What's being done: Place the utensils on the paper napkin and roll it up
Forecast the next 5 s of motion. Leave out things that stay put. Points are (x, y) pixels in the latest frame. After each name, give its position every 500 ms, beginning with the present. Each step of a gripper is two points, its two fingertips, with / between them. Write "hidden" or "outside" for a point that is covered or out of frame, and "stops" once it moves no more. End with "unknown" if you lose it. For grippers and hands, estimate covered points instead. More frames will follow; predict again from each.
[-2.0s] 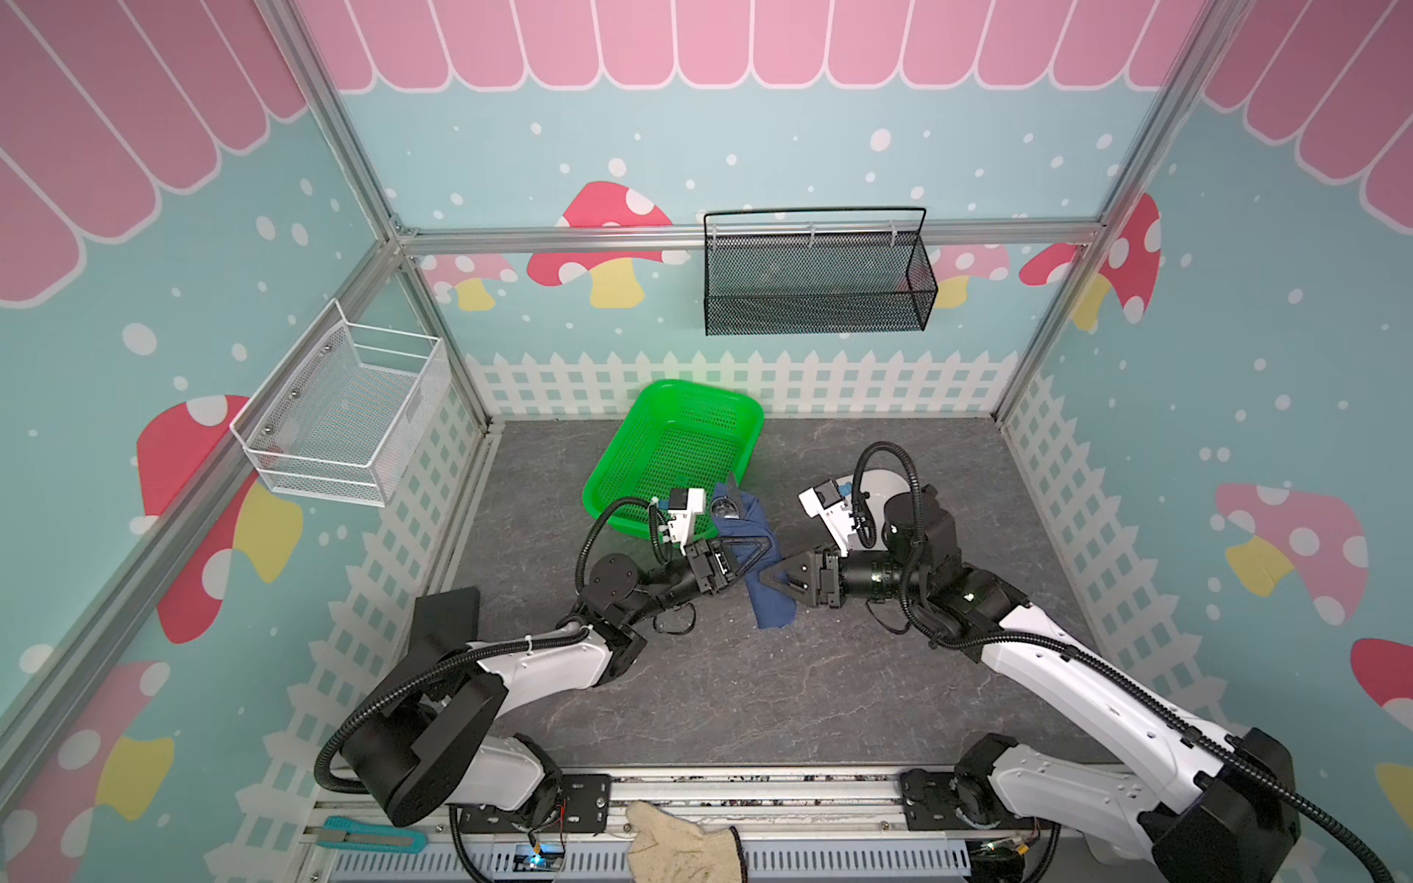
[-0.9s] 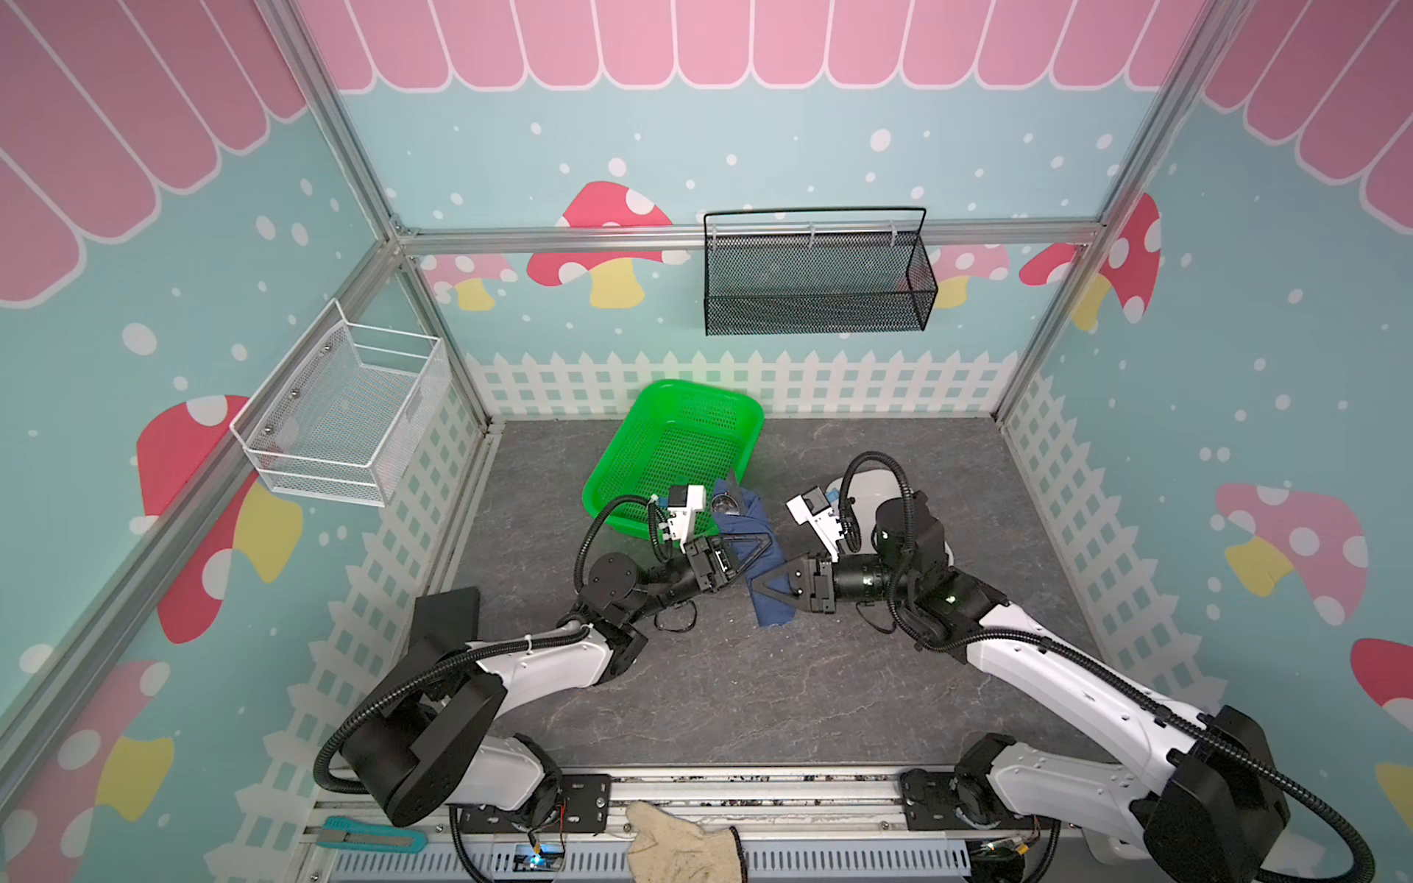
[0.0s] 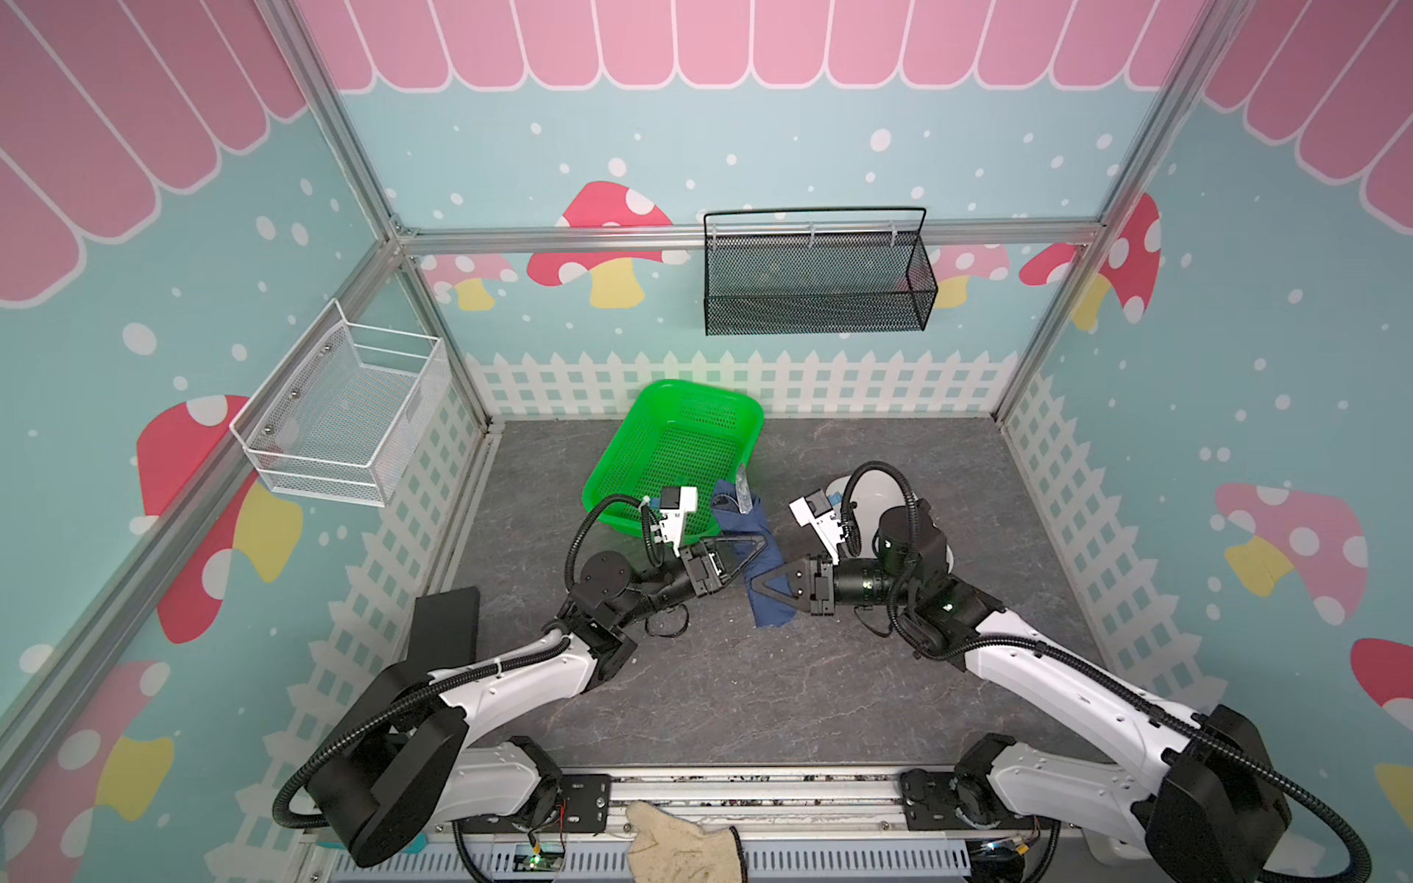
rolled blue napkin with utensils: (755, 554) (755, 552) (755, 554) (755, 554) (755, 552) (755, 552) (749, 548) (735, 539) (710, 530) (690, 530) (672, 531)
robot's left gripper: (762, 546)/(765, 542) (773, 552)/(775, 549) (775, 544)/(775, 543) (775, 544)/(775, 543) (775, 546)/(774, 545) (774, 545)/(774, 545) (772, 545)/(772, 545) (751, 531)/(751, 530) (728, 528)/(728, 526) (703, 520)/(704, 519) (687, 528)/(688, 527)
robot's right gripper: (752, 582)/(753, 581) (751, 580)/(752, 579) (751, 580)/(752, 579) (751, 582)/(752, 581) (752, 580)/(753, 579) (752, 579)/(753, 578) (753, 579)/(755, 576) (778, 556)/(786, 553) (796, 553)/(808, 553) (780, 558)/(793, 562) (734, 521)/(748, 528)

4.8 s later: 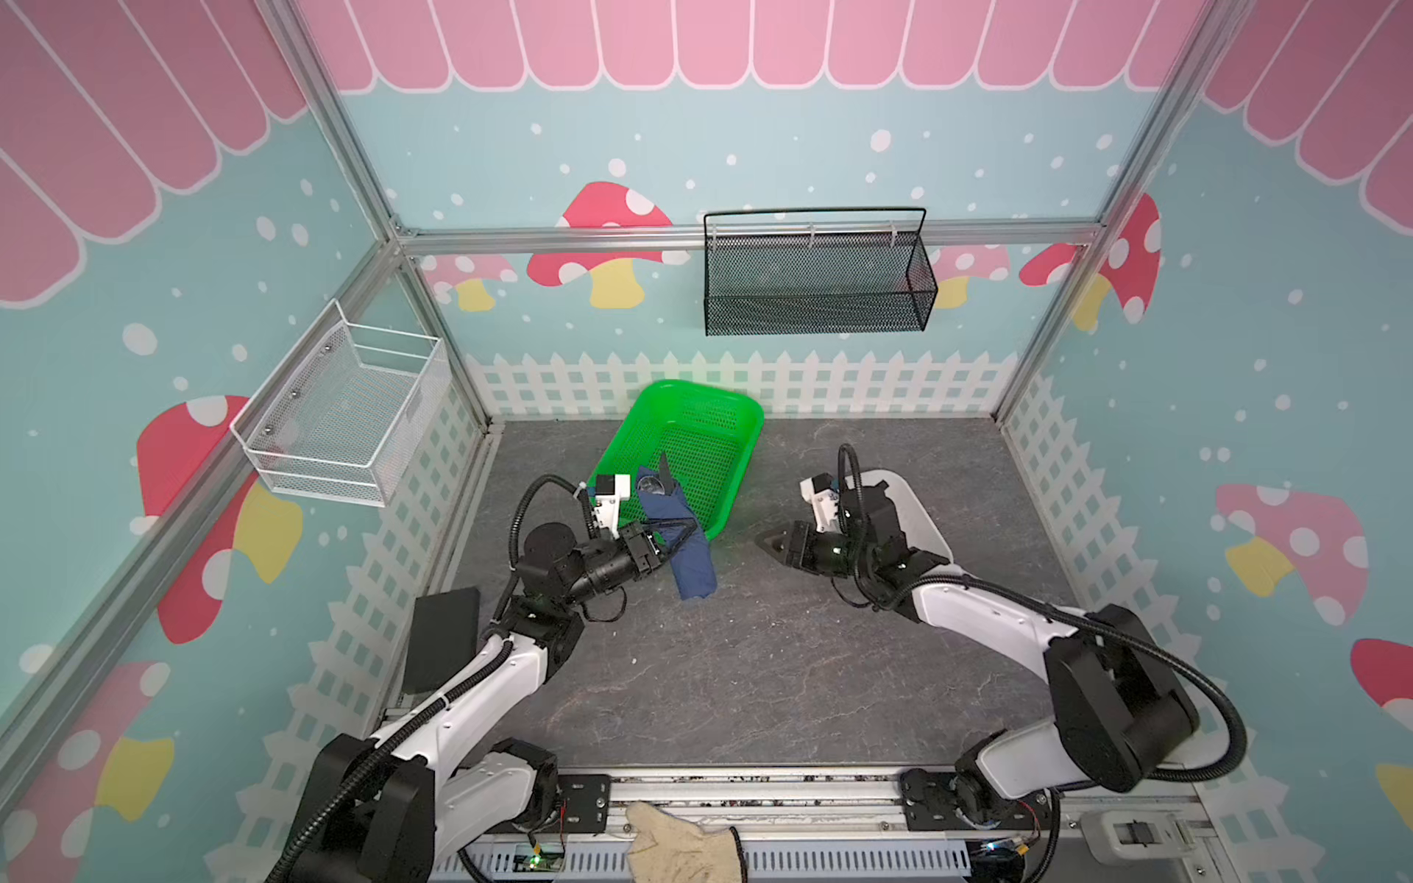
rolled blue napkin with utensils: (678, 532) (665, 530) (669, 515) (685, 502) (705, 491) (733, 506) stops
green plastic basket: (673, 459) (673, 459) (686, 476) (699, 491) stops
robot's left gripper: (694, 525)/(694, 525) (680, 527)/(681, 526) (683, 510)/(684, 509) (699, 500)/(700, 499) (718, 488)/(719, 486) (746, 503)/(748, 502) (748, 516)/(750, 515) (746, 517)/(754, 514) (734, 512)/(754, 507) (717, 504)/(743, 501) (716, 499)/(735, 496)
robot's right gripper: (756, 538)/(771, 544) (713, 509)/(726, 517) (729, 523)/(743, 527) (743, 548)/(760, 550) (765, 539)/(784, 540) (787, 548)/(808, 550) stops

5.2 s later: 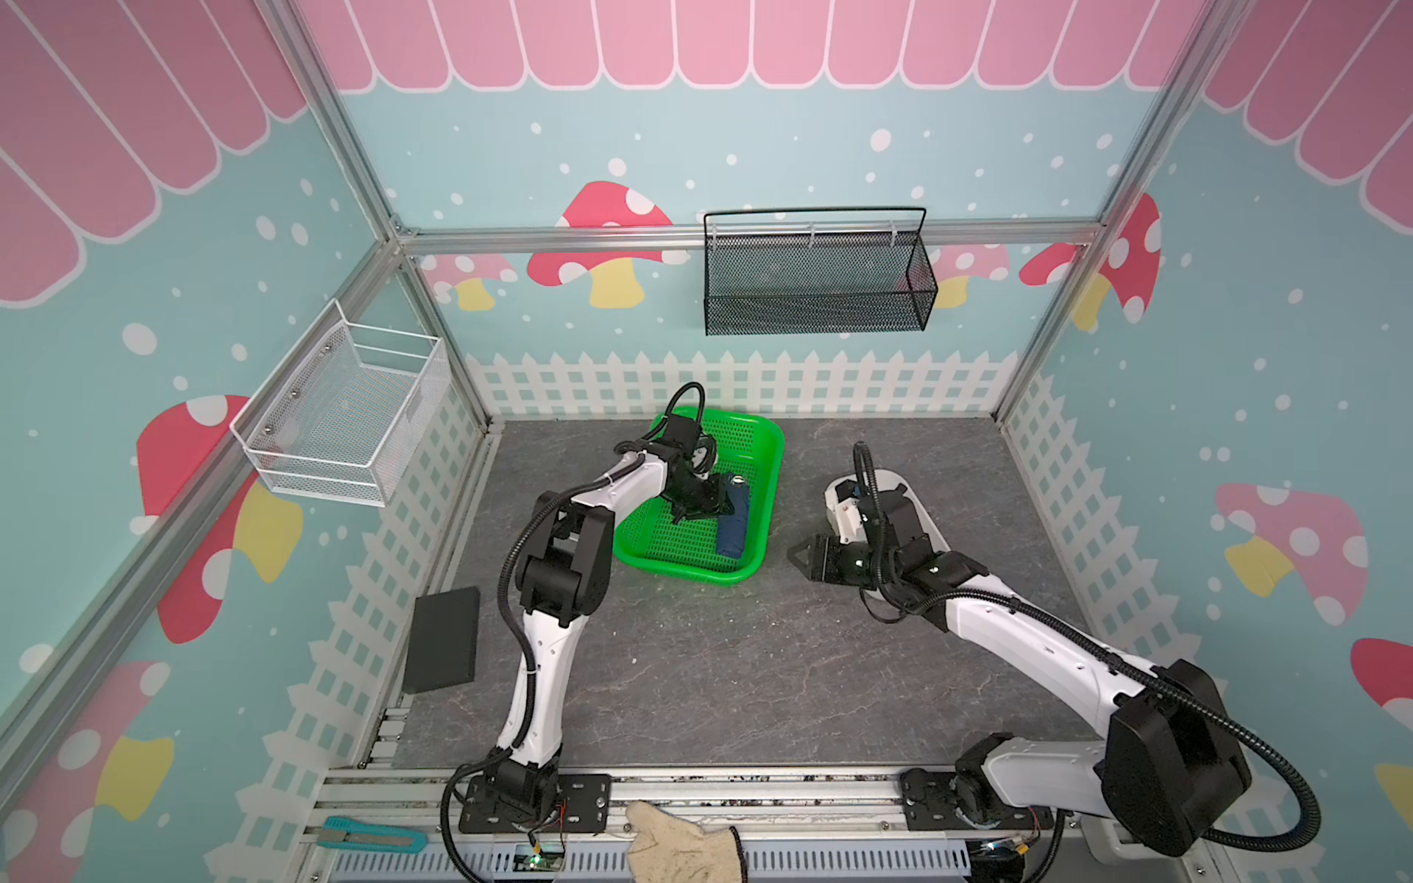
robot's left gripper: (718, 513)/(732, 511) (730, 516)/(737, 515) (724, 514)/(737, 511) (717, 512)/(743, 509) (720, 514)/(752, 515) (720, 513)/(740, 514) (718, 510)/(749, 511) (673, 482)/(711, 481) (542, 552)/(598, 535) (504, 553)/(560, 530) (524, 539)/(578, 526)
robot's right gripper: (788, 553)/(809, 556) (787, 555)/(807, 558) (785, 558)/(805, 561) (785, 557)/(805, 560) (785, 559)/(805, 562) (786, 561)/(806, 564) (791, 557)/(811, 560) (853, 530)/(887, 534) (911, 563)/(958, 564) (914, 552)/(960, 551) (916, 555)/(964, 551)

